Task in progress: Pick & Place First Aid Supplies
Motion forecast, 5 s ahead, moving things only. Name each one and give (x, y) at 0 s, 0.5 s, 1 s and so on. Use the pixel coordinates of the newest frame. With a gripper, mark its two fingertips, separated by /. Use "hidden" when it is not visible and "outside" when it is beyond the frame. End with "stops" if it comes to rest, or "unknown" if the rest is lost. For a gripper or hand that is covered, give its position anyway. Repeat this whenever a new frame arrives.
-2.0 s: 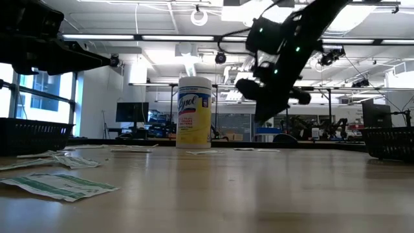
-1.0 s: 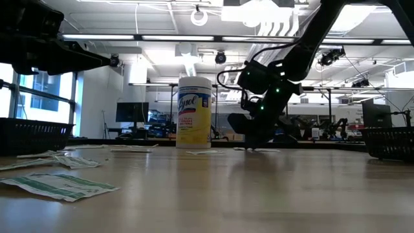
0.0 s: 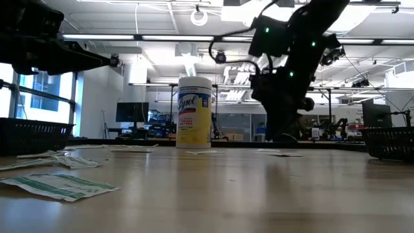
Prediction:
small flat wipe packet: (285, 155) (287, 155) (287, 155) (283, 155) (279, 155) (276, 155) (276, 155) (279, 152) (291, 139) (317, 123) (407, 107)
robot's right gripper: (270, 142)/(274, 141) (262, 151)/(270, 149) (267, 153)/(275, 151) (278, 157)/(281, 156) (274, 155)/(274, 155) (260, 140)/(260, 140) (273, 146)/(279, 144) (279, 159)/(284, 157) (286, 162)/(286, 162) (313, 120)/(313, 120) outside

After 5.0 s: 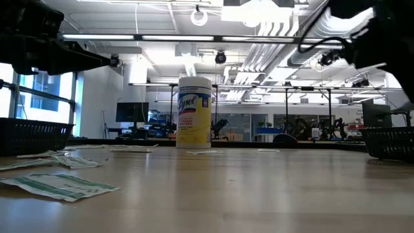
robot's right gripper: outside outside (398, 123)/(406, 120) (277, 93)/(282, 94) (259, 141)/(264, 140) (259, 151)/(265, 151) (253, 147)/(260, 147) (251, 140)/(257, 139) (249, 152)/(255, 152) (255, 155)/(257, 155) (258, 150)/(258, 150)

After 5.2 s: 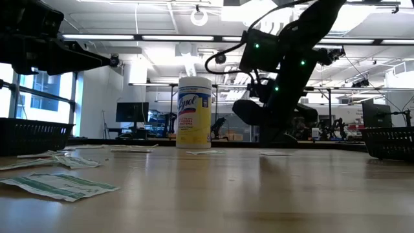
small flat wipe packet: (276, 153) (276, 153) (276, 153) (274, 153) (275, 153) (290, 141) (319, 123) (367, 106) (395, 101) hidden hidden
robot's right gripper: (262, 146)/(262, 146) (253, 139)/(257, 139) (259, 147)/(265, 147) (261, 157)/(266, 156) (265, 160)/(266, 160) (264, 143)/(265, 143) (303, 120)/(303, 120) (346, 105)/(346, 105) (373, 102)/(373, 102) (386, 132)/(386, 132) (391, 126)/(397, 123)

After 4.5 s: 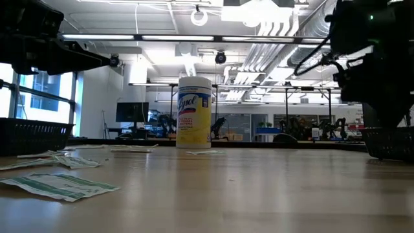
robot's right gripper: (386, 132)/(386, 132) (391, 126)/(397, 123) (409, 121)/outside (395, 126)/(398, 125) (395, 146)/(395, 145) (411, 138)/(411, 138) outside outside (404, 110)/(404, 110) (254, 110)/(254, 110) (233, 103)/(233, 103)

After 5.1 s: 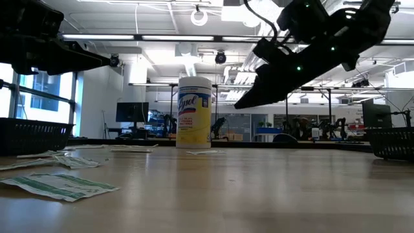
green and white gauze packet: (205, 153) (205, 153) (205, 153) (202, 152) (199, 152) (191, 138) (184, 123) (176, 109) (186, 113) (177, 114) (162, 107)
robot's left gripper: (111, 52)/(103, 54) (111, 52)/(103, 54) (108, 50)/(96, 47) (106, 38)/(92, 30) (103, 22)/(85, 11) (113, 42)/(99, 31) (131, 67)/(122, 57) (166, 87)/(165, 79) (179, 108)/(180, 102) (181, 102)/(183, 93) (181, 99)/(181, 99)
robot's right gripper: (235, 106)/(236, 106) (224, 124)/(227, 124) (214, 144)/(218, 143) (218, 156)/(222, 155) (219, 166)/(220, 165) (216, 150)/(217, 150) (198, 114)/(198, 114) (186, 88)/(186, 88) (192, 93)/(192, 93) (188, 86)/(188, 86) (183, 87)/(183, 87)

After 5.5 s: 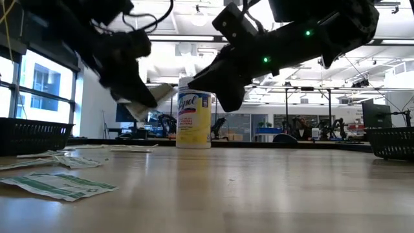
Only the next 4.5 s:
green and white gauze packet: (151, 102) (60, 80) (39, 102) (38, 104) (33, 109) (29, 116) hidden hidden hidden hidden
robot's left gripper: (161, 94)/(161, 94) (68, 74)/(68, 74) (39, 96)/(39, 96) (40, 103)/(40, 103) (32, 102)/(32, 102) (19, 114)/(19, 114) (25, 114)/(26, 115) (53, 82)/(55, 83) (139, 87)/(142, 86) (151, 108)/(157, 108)
robot's right gripper: (190, 85)/(195, 79) (186, 94)/(192, 88) (184, 98)/(190, 94) (184, 98)/(190, 94) (184, 98)/(189, 95) (185, 99)/(190, 96) (185, 101)/(190, 97) (186, 101)/(190, 98) (213, 87)/(215, 81) (231, 70)/(236, 62)

